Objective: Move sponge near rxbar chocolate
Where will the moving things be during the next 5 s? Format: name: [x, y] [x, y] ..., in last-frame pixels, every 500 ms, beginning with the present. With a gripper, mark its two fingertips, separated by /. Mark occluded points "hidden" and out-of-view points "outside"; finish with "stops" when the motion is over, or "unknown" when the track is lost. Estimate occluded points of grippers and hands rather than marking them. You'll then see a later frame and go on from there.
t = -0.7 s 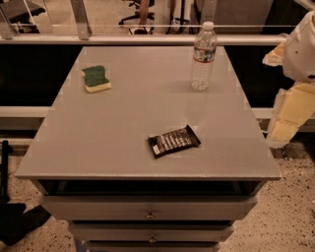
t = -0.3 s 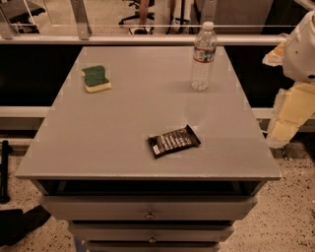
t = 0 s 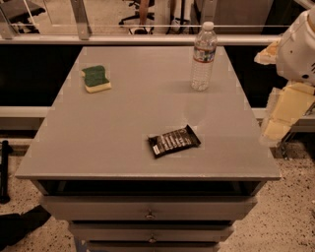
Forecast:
robot gripper: [267, 142]/[256, 60] [215, 127]/[209, 55] [184, 117]/[183, 50] [162, 110]/[166, 46] [140, 103]/[149, 42] [111, 91]/[127, 37] [92, 90]/[113, 43] [86, 94]/[106, 53] [85, 97]/[105, 61] [87, 97]/[105, 69] [91, 90]/[99, 80]

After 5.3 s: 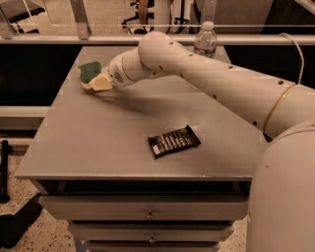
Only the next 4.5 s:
green and yellow sponge: [91, 75] [96, 71] [108, 76] [130, 91] [154, 103] [178, 106] [193, 108] [203, 109] [214, 111] [215, 116]
robot gripper: [91, 86]/[98, 76] [99, 83]/[106, 71] [115, 90]/[121, 73] [140, 103]/[143, 84] [165, 115]/[166, 94] [192, 117]/[190, 96] [208, 119]/[205, 97] [220, 119]/[215, 97] [231, 120]/[226, 97] [239, 131]/[222, 83]

